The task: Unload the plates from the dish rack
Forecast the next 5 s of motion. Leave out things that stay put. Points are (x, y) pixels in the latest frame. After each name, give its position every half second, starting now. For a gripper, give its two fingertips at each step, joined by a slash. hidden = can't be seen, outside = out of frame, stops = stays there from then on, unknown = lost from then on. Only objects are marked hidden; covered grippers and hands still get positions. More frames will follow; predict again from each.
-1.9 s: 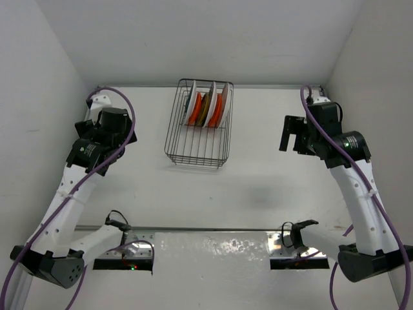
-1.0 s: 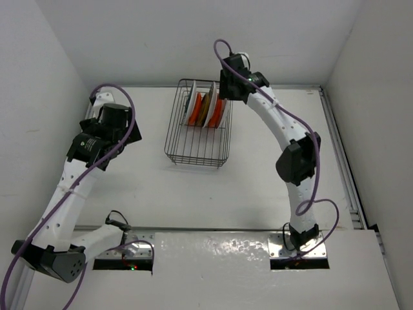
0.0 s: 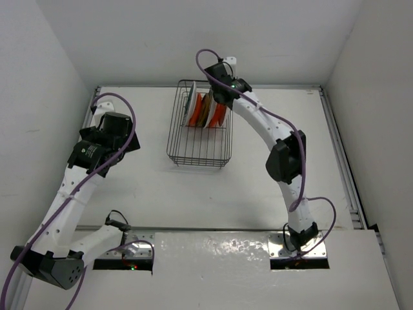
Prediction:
white plate with red pattern: (223, 104) (288, 89) (281, 142) (271, 137) stops
white plate with green rim: (210, 105) (210, 105) (210, 105) (210, 105) (210, 105) (210, 105) (210, 105) (211, 105) (222, 101) (257, 85) (274, 118)
robot's left gripper: (101, 149)/(129, 141) (107, 148)/(135, 139) (119, 144)/(145, 136) (123, 141)/(149, 134) (128, 131)/(154, 124) (127, 140)/(153, 134) (127, 140)/(153, 135) (126, 142)/(152, 138) (126, 143)/(152, 139) (128, 141)/(154, 137) (148, 133)/(171, 131)
robot's right gripper: (231, 95)/(232, 95) (304, 86)/(305, 86) (295, 156)/(295, 157) (275, 122)/(291, 137) (219, 101)/(241, 105) (219, 113)/(237, 114) (207, 78)/(222, 80) (213, 101)/(218, 100) (222, 99)/(223, 99) (276, 86)/(277, 86) (292, 149)/(293, 149)

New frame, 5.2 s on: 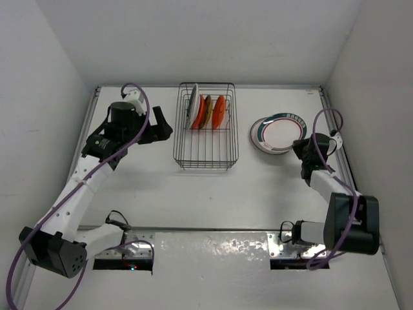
white plate with green rim: (281, 132) (274, 134) stops
white plate with green rim: (192, 106) (192, 106) (192, 106) (192, 106) (193, 104) (195, 90) (222, 110) (238, 138) (234, 133) (248, 136) (273, 138)
robot's left gripper: (149, 133)/(172, 130) (167, 108)/(187, 105) (182, 109)/(201, 107) (194, 107)/(198, 107) (196, 101)/(197, 101) (203, 92)/(203, 93) (226, 152)/(226, 153) (235, 154)/(235, 155) (232, 150)/(232, 151) (230, 132)/(237, 156) (184, 123)/(208, 136)
robot's right gripper: (295, 141)/(296, 142) (284, 130)/(294, 148) (276, 150)/(292, 164) (279, 147)/(299, 158) (282, 143)/(303, 155) (282, 119)/(301, 134) (256, 104)/(269, 119) (250, 122)/(263, 133) (255, 123)/(271, 133) (256, 132)/(256, 133) (290, 145)/(290, 146)

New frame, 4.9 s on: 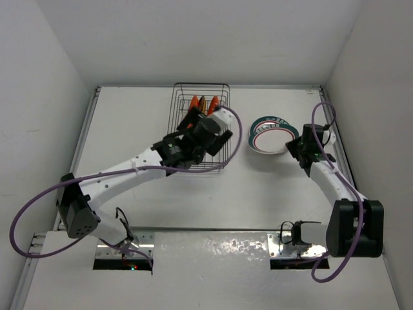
small orange plate: (192, 112) (192, 112) (192, 112) (192, 112) (192, 112) (192, 112) (192, 112) (192, 112) (192, 112) (191, 96) hidden
robot's left gripper: (192, 122)/(214, 138) (171, 111)/(198, 113) (173, 105)/(196, 102) (188, 105)/(201, 102) (193, 108)/(197, 107) (191, 97)/(192, 97) (190, 97)/(195, 97) (194, 102)/(198, 102) (198, 107)/(199, 107) (198, 95)/(198, 95) (235, 133)/(235, 134)
robot's right gripper: (288, 143)/(288, 144) (284, 136)/(289, 147) (281, 138)/(297, 154) (272, 146)/(292, 158) (273, 155)/(294, 166) (272, 155)/(293, 166) (271, 146)/(292, 157) (270, 147)/(291, 158) (269, 147)/(290, 158) (265, 134)/(284, 148) (260, 98)/(272, 118)

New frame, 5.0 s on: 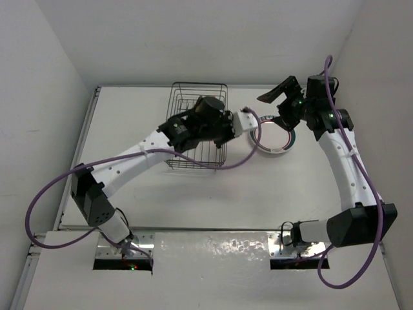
small orange plate: hidden (244, 129) (258, 142) (261, 171) (262, 181) stops
small yellow patterned plate: (197, 112) (197, 112) (197, 112) (197, 112) (195, 112) (195, 110) (198, 96) (246, 120) hidden (268, 174) (265, 178)
robot's left gripper: (235, 133)/(235, 134) (239, 143)/(239, 144) (220, 119)/(238, 139) (179, 91)/(202, 90) (183, 107)/(199, 104) (197, 105)/(198, 105) (203, 91)/(203, 92) (251, 145)/(251, 146) (252, 132)/(258, 153) (201, 100)/(224, 112) (193, 96)/(216, 97)
robot's right gripper: (260, 98)/(272, 118) (248, 130)/(255, 139) (268, 146)/(268, 147) (267, 176)/(271, 180) (274, 181)/(293, 194) (277, 179)/(298, 192) (270, 145)/(289, 160) (264, 111)/(277, 131) (262, 138)/(263, 139) (282, 168)/(283, 169) (272, 173)/(287, 184)

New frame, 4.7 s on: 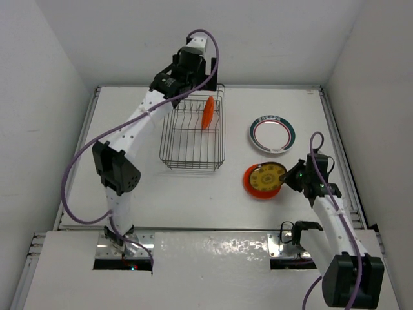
small orange plate: (208, 112) (208, 112) (208, 112) (208, 112) (208, 111) (211, 98) (236, 122) (257, 142) (266, 166) (265, 182) (263, 181)
robot's left gripper: (190, 79)/(215, 82) (195, 101)/(216, 101) (205, 105)/(215, 104) (213, 104)/(215, 103) (213, 104)/(213, 104) (212, 88)/(213, 88) (241, 144)/(241, 144) (241, 132)/(251, 157) (178, 120)/(204, 130) (159, 121)/(186, 125) (138, 134)/(164, 129)
robot's right gripper: (281, 176)/(282, 177) (268, 179)/(288, 189) (281, 178)/(304, 189) (282, 178)/(305, 188) (280, 174)/(304, 184) (274, 131)/(294, 145) (249, 117)/(264, 135) (255, 139)/(256, 140) (279, 171)/(280, 172) (267, 182)/(287, 193) (288, 160)/(314, 166)

